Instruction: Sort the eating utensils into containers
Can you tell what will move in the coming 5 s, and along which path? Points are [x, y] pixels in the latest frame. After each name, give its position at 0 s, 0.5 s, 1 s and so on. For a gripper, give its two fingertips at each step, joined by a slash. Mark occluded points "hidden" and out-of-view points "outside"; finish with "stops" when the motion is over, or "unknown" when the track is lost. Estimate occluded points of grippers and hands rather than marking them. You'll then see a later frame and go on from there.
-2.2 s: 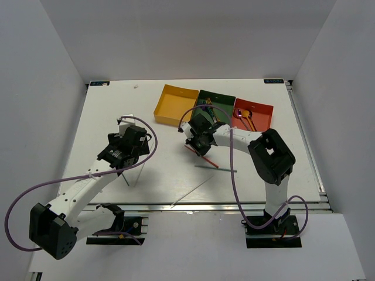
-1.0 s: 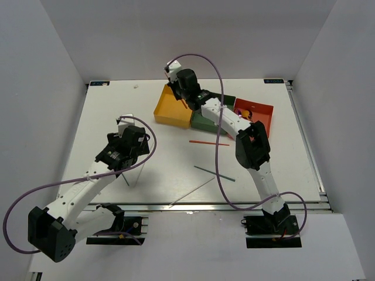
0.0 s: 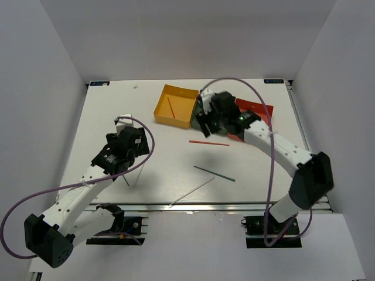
teal chopstick: [214, 173] [214, 173] [214, 173] [217, 167] [196, 123] [175, 95] [175, 102] [176, 108] stops
orange chopstick: [209, 143] [209, 143] [209, 143] [209, 143] [209, 143] [209, 143] [209, 143] [209, 143] [209, 143] [209, 146] [206, 151]
robot's right gripper: [201, 130]/[213, 121] [217, 170]/[226, 162] [222, 178]/[228, 171] [225, 171]/[225, 171] [216, 155]/[216, 155] [174, 100]/[174, 100] [170, 101]/[183, 95] [189, 126]/[195, 116] [196, 143]/[199, 134] [196, 142]/[197, 141] [194, 150]/[194, 150]

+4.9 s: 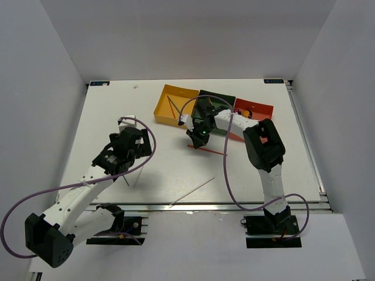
orange chopstick: [207, 150] [193, 128] [175, 89] [172, 103] [169, 109] [169, 109] [169, 109] [169, 109] hidden [169, 109] [169, 109]
white chopstick: [192, 191] [192, 191] [192, 191] [192, 191] [192, 191] [192, 192] [194, 193] [192, 178] [176, 132] [175, 101] [176, 103]
robot's left gripper: [126, 148]/[146, 146] [126, 148]/[146, 146] [126, 148]/[146, 146] [126, 148]/[146, 146] [179, 168]/[197, 177] [197, 180]/[210, 192] [210, 183]/[212, 186] [200, 177]/[200, 177] [165, 100]/[165, 100] [159, 77]/[159, 77] [165, 85]/[170, 81]
robot's right gripper: [195, 147]/[195, 147] [178, 112]/[178, 112] [172, 77]/[172, 77] [171, 86]/[183, 81] [227, 86]/[248, 84] [233, 135]/[252, 130] [236, 134]/[255, 129] [238, 133]/[258, 128] [236, 131]/[256, 126] [229, 131]/[247, 126] [228, 132]/[245, 126]

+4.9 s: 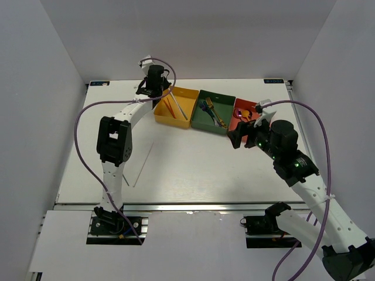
white chopstick: [144, 164] [144, 164] [144, 164] [144, 165] [148, 165] [163, 158] [178, 125] [173, 90] [177, 106] stops
robot's left gripper: [164, 81]/[165, 81] [158, 87]/[173, 79] [136, 149]/[154, 146] [136, 169]/[153, 168] [148, 168]/[152, 168] [163, 164]/[163, 164] [176, 120]/[176, 120] [172, 84]/[172, 84] [169, 100]/[181, 93] [113, 108]/[129, 95] [107, 165]/[120, 156]
robot's right gripper: [228, 132]/[246, 126] [227, 132]/[245, 126] [225, 135]/[241, 128] [223, 138]/[239, 129] [224, 138]/[240, 129] [224, 138]/[240, 129] [225, 136]/[241, 128] [225, 135]/[242, 128] [226, 135]/[243, 128] [225, 136]/[242, 128] [222, 141]/[237, 131]

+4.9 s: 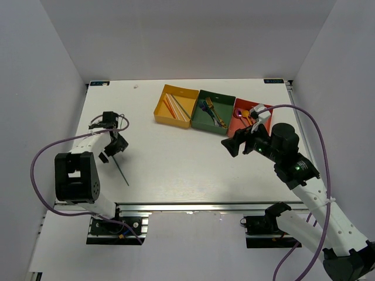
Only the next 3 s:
teal chopstick: [120, 169] [121, 168] [125, 157] [157, 116] [177, 99] [180, 105] [180, 107]
robot's left gripper: [107, 161]/[120, 151] [110, 165]/[119, 159] [118, 159]/[118, 159] [151, 97]/[151, 97] [172, 85]/[172, 85] [164, 91]/[176, 82] [116, 100]/[134, 90]
robot's right gripper: [222, 140]/[237, 131] [222, 141]/[237, 132] [223, 141]/[238, 131] [227, 135]/[244, 127] [229, 134]/[246, 127] [228, 132]/[246, 125] [239, 129]/[259, 127]

